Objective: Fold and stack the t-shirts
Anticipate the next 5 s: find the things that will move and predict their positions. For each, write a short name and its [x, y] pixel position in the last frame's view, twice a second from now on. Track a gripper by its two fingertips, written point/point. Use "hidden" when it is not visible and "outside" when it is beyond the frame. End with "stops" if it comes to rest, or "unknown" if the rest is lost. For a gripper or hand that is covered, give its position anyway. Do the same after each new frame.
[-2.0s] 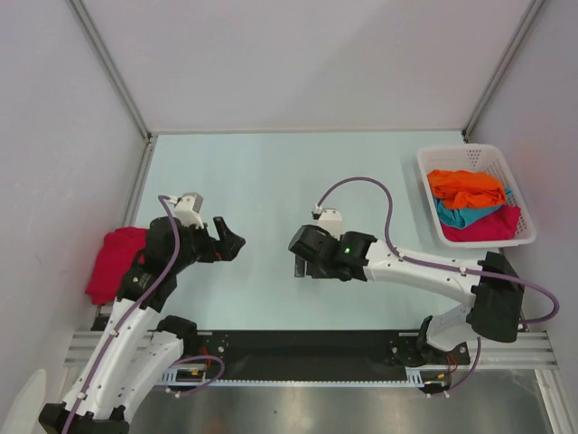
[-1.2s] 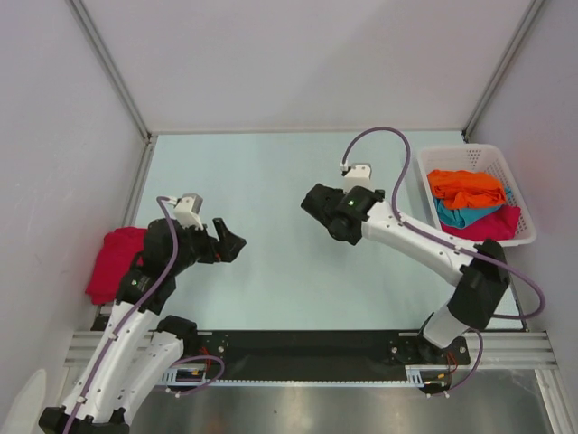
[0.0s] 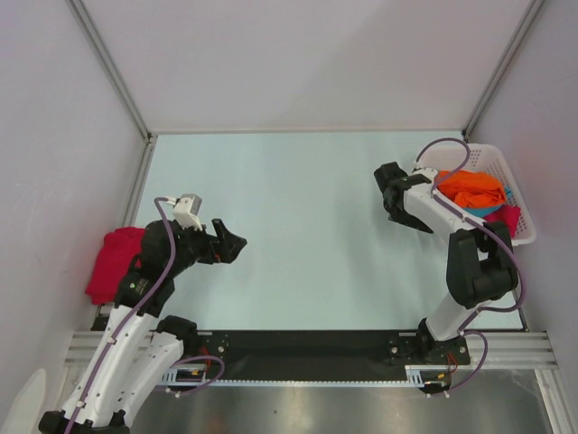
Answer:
white plastic laundry basket: [476, 195] [480, 195] [477, 195] [478, 194] [465, 194] [370, 182] [309, 198] [303, 201] [301, 204] [321, 188] [327, 184]
orange t-shirt: [469, 189] [471, 189] [470, 189] [471, 188] [464, 185] [371, 173] [303, 186] [298, 188] [297, 190] [317, 176] [321, 177]
teal t-shirt: [469, 206] [472, 206] [471, 206] [471, 205] [462, 204] [371, 192] [313, 202] [307, 207] [303, 211] [324, 196] [326, 194]
crumpled crimson t-shirt: [482, 222] [485, 222] [483, 222] [484, 222] [463, 224] [378, 205] [328, 216] [321, 221] [317, 225] [336, 209] [341, 206]
robot's right gripper: [409, 222]/[433, 229] [418, 225]/[440, 232] [433, 220]/[456, 228] [434, 220]/[453, 225] [417, 216]/[418, 216] [334, 209]/[335, 209] [286, 242]/[288, 241] [276, 257]/[287, 251] [264, 239]/[278, 232] [292, 205]/[306, 201] [300, 177]/[315, 174]

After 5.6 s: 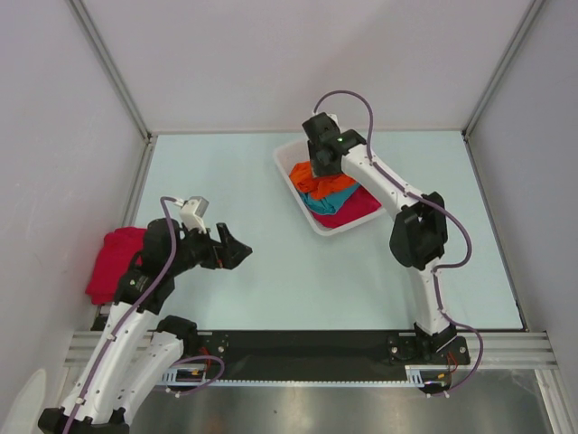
orange t-shirt: [325, 178] [325, 177] [325, 176] [319, 169] [311, 195] [308, 254] [311, 277] [311, 277] [311, 265] [308, 245] [305, 243]
robot's right gripper: [322, 174]/[336, 172] [321, 189]/[335, 186] [329, 188]/[329, 188] [329, 133]/[329, 133] [306, 124]/[306, 124] [303, 160]/[303, 160] [310, 166]/[310, 166] [313, 186]/[313, 186] [303, 153]/[303, 153] [306, 116]/[306, 116] [303, 159]/[303, 159]

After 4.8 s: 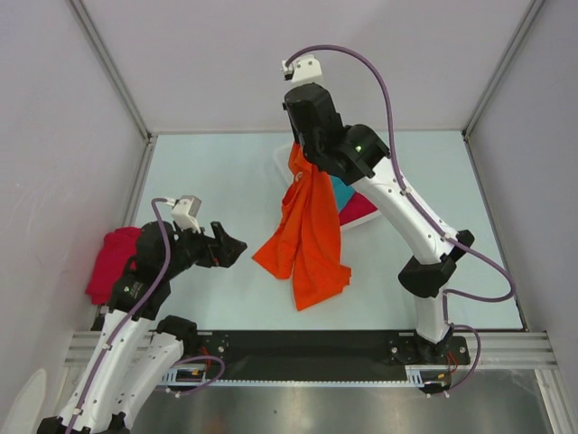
orange t-shirt: [306, 233] [304, 253] [303, 264] [303, 266] [302, 271] [300, 278] stops
robot's left gripper: [219, 241]/[245, 244] [220, 242]/[246, 244] [220, 241]/[246, 243] [220, 241]/[246, 243] [221, 239]/[247, 241] [225, 238]/[251, 239] [237, 227]/[261, 221] [235, 218]/[260, 214] [244, 201]/[269, 198] [290, 203]/[313, 201] [311, 207]/[326, 206]
robot's right gripper: [307, 117]/[307, 117] [302, 193]/[302, 193] [305, 224]/[305, 224] [297, 235]/[297, 235] [290, 240]/[303, 236] [310, 218]/[329, 216] [344, 250]/[361, 252] [345, 234]/[363, 237] [341, 232]/[359, 234] [348, 233]/[366, 236] [346, 240]/[364, 242]

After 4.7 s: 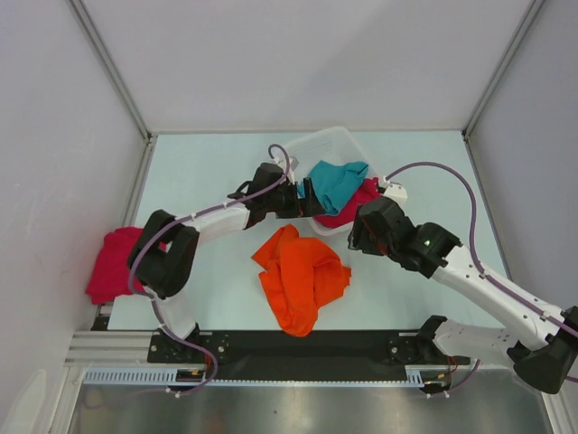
white plastic laundry basket: [333, 181] [341, 176] [344, 177] [323, 183] [265, 181] [227, 193] [217, 194] stops
teal t-shirt: [331, 187] [342, 183] [345, 184] [320, 189] [261, 187] [227, 197] [218, 197] stops
crumpled crimson t-shirt: [346, 203] [354, 201] [353, 202] [325, 211] [272, 205] [241, 211] [235, 208] [239, 206] stops
robot's left gripper: [301, 213]/[324, 211] [318, 204]/[324, 203] [315, 196]/[320, 195] [277, 191]/[280, 189] [227, 191]/[229, 190] [193, 202]/[195, 200] [188, 205]/[189, 203] [190, 209]/[199, 198] [193, 208]/[206, 194] [261, 208]/[269, 205] [295, 219]/[301, 218]

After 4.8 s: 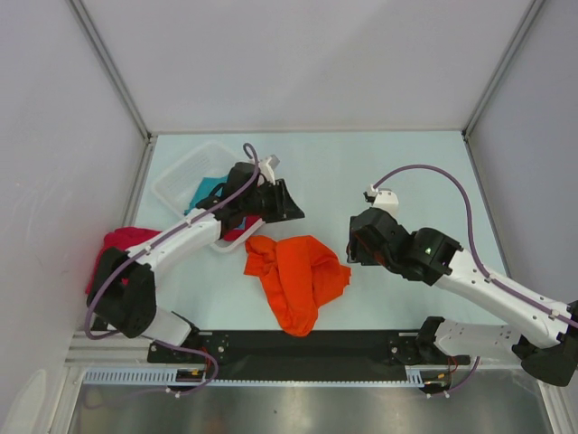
white plastic laundry basket: [218, 196] [218, 196] [212, 188] [207, 183] [205, 177] [204, 166] [205, 159] [206, 157] [206, 157] [196, 156] [177, 154]
teal t-shirt: [219, 201] [219, 200] [212, 192] [211, 189] [210, 184] [207, 173] [208, 167] [207, 164] [206, 163] [197, 162] [180, 159]
crumpled crimson t-shirt: [240, 210] [240, 210] [233, 203] [229, 199] [223, 195] [217, 185] [216, 179] [215, 177] [215, 177] [204, 176] [184, 175]
robot's left gripper: [296, 216]/[303, 214] [278, 231]/[282, 230] [251, 248]/[254, 248] [210, 243]/[213, 242] [196, 241]/[199, 239] [182, 218]/[184, 216] [169, 202]/[169, 201] [217, 171]/[218, 171] [272, 184]/[272, 184] [268, 175]/[268, 175] [239, 164]/[239, 164]
robot's right gripper: [348, 249]/[365, 249] [349, 249]/[366, 249] [351, 247]/[368, 247] [364, 246]/[381, 246] [362, 247]/[379, 247] [359, 250]/[376, 249] [360, 248]/[377, 248] [354, 248]/[371, 247] [353, 250]/[370, 249] [358, 254]/[376, 254] [347, 254]/[364, 252]

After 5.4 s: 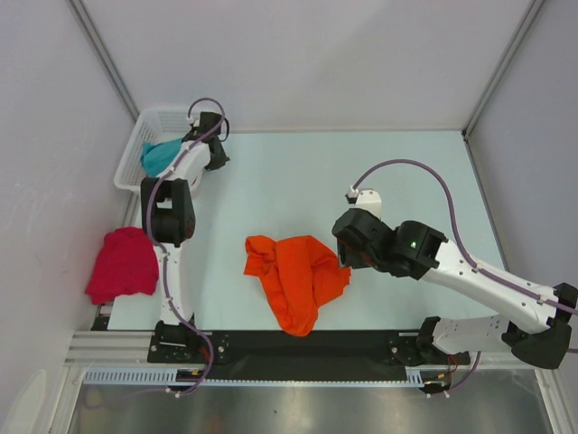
robot's left gripper: [217, 167]/[217, 167] [220, 164]/[221, 164] [212, 166]/[212, 166] [223, 162]/[224, 161] [249, 185]/[252, 185] [243, 230]/[245, 230] [246, 262]/[248, 262] [263, 273]/[265, 274] [267, 275]/[268, 275] [254, 273]/[276, 274] [252, 273]/[277, 275]
robot's right gripper: [340, 254]/[357, 252] [329, 258]/[346, 255] [323, 260]/[340, 256] [318, 260]/[337, 256] [342, 249]/[362, 251] [328, 245]/[346, 246] [317, 253]/[336, 254] [313, 259]/[331, 259] stops

